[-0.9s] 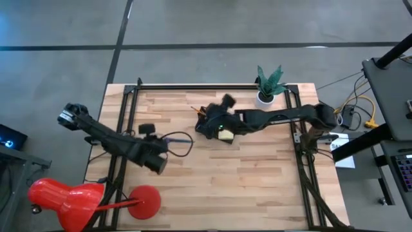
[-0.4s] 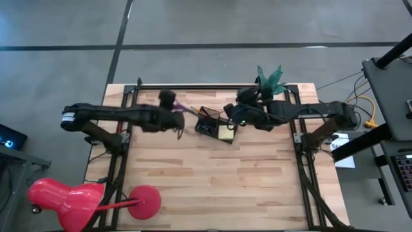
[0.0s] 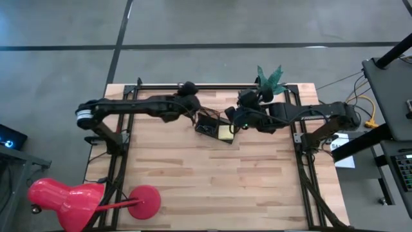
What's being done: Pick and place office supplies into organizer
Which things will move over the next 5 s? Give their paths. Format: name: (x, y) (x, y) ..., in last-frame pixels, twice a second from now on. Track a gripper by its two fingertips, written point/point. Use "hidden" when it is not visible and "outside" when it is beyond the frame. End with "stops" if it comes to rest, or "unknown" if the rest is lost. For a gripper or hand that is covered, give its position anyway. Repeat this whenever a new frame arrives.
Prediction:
purple-handled scissors: hidden (196, 99) hidden (202, 110) stops
robot's left gripper: (184, 89)/(183, 90) (192, 91)/(190, 93) (199, 97)/(197, 99) (183, 87)/(184, 91) (188, 115)/(189, 119) (180, 128)/(180, 132) (162, 126)/(161, 130) (154, 134)/(152, 139) (161, 129)/(160, 132) stops
robot's right gripper: (240, 92)/(241, 91) (239, 92)/(240, 92) (239, 94)/(240, 93) (238, 99)/(239, 98) (247, 112)/(247, 111) (266, 110)/(267, 110) (275, 122)/(275, 121) (272, 126)/(272, 125) (262, 132)/(262, 132) (260, 138)/(259, 138) (261, 139)/(261, 138)

